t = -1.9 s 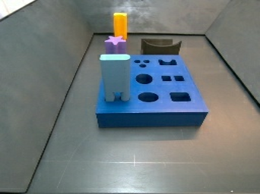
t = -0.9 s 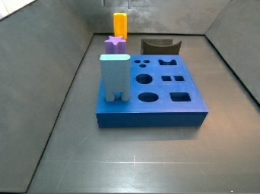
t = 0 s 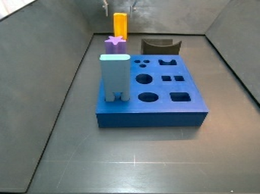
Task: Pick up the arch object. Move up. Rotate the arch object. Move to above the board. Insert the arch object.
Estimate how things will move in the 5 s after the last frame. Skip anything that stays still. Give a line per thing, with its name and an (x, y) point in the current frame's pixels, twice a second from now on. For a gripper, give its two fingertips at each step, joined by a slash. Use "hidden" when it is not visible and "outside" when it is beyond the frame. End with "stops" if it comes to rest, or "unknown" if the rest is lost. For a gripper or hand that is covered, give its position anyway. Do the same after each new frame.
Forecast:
yellow arch block: (120, 26) (120, 26) (120, 26) (116, 26) (115, 23) (114, 21) (113, 19) (113, 13) (113, 12) (112, 9) (111, 7)
gripper: (131, 18)/(110, 17) (129, 21)/(109, 20) (128, 24)/(108, 22) (123, 26)/(112, 25) (121, 25)/(112, 24) (119, 25)/(110, 24) (119, 19)/(110, 18) (119, 12)/(110, 11) (119, 8)/(109, 8) (119, 1)/outside outside

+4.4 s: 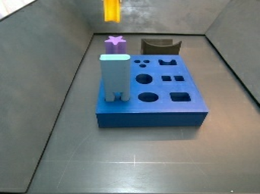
yellow arch block: (112, 9) (111, 7) (110, 6) (109, 4) (110, 4) stops
gripper: (119, 2)/(108, 2) outside outside outside outside outside outside outside outside outside outside

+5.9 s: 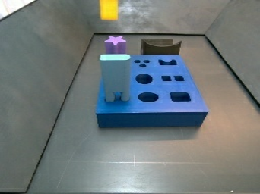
yellow arch block: (109, 9) (110, 17) (111, 27) (111, 36) (112, 41) stops
gripper: outside (105, 14)/(117, 15) (106, 27)/(118, 27) (107, 36)/(118, 37) (101, 42)/(125, 43) (100, 31)/(125, 31) (98, 20)/(125, 19) (98, 22)/(123, 19) (101, 24)/(121, 18) (104, 25)/(117, 17) (109, 25)/(113, 17)

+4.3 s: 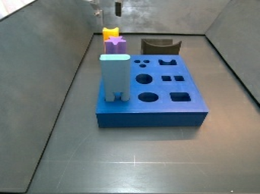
yellow arch block: (111, 43) (111, 43) (111, 43) (111, 43) (111, 43) (111, 43) (111, 43) (111, 43) (111, 42) (112, 41) (113, 32)
gripper: (103, 25)/(119, 17) (107, 25)/(115, 17) (112, 25)/(110, 16) (117, 25)/(106, 17) (121, 24)/(102, 18) (123, 23)/(99, 19) (124, 21)/(98, 20) (124, 27)/(98, 25) (124, 38)/(99, 37) (118, 44)/(107, 43) (120, 35)/(108, 34)

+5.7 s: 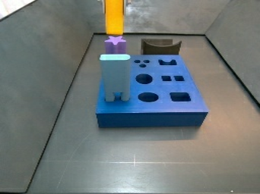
yellow arch block: (115, 16) (115, 9) hidden hidden hidden hidden (141, 2) (148, 8) (159, 18) (167, 23) (172, 30)
gripper: (122, 15)/(109, 14) outside outside outside outside outside outside outside (168, 18)/(151, 17) (177, 22)/(160, 21) (180, 33)/(165, 33)

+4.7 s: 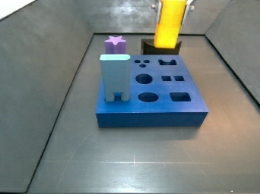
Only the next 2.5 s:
yellow arch block: (169, 23) (174, 35) (177, 40) (174, 43) (172, 46) (170, 56)
gripper: (178, 25)/(162, 24) (182, 37)/(167, 36) (185, 41)/(172, 41) (183, 44)/(169, 43) (180, 48)/(166, 47) (176, 58)/(164, 57)

